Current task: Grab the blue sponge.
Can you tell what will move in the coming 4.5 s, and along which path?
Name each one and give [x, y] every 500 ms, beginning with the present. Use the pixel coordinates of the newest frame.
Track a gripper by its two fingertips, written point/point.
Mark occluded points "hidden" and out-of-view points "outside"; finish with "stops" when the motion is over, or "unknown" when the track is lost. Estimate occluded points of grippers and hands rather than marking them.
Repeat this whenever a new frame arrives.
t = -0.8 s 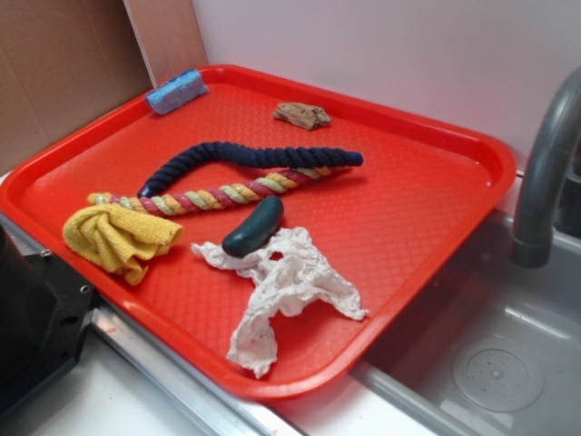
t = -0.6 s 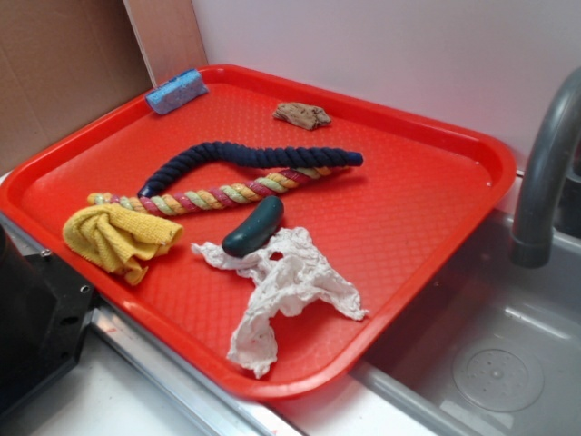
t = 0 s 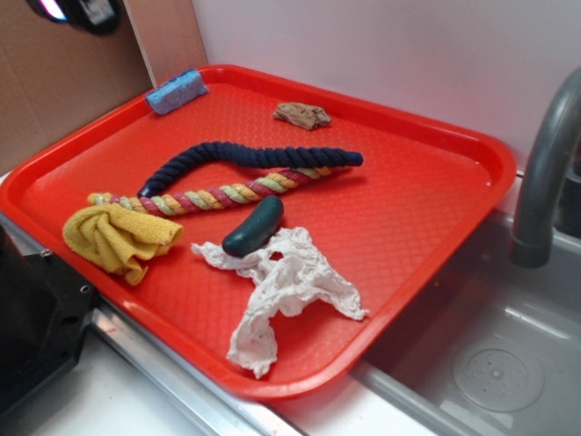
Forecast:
blue sponge: [177, 92] [177, 92] [177, 92] [177, 92] [177, 92] [177, 92] [177, 92] [176, 92] [172, 92] [169, 74]
robot's right gripper: [79, 20]/[112, 28] [132, 68]/[168, 78] [149, 69]/[183, 81] [137, 67]/[173, 80] [143, 69]/[180, 90] [144, 80]/[181, 96] [138, 86]/[176, 100] [155, 94]/[191, 107] [160, 100]/[180, 107] [155, 63]/[171, 68]

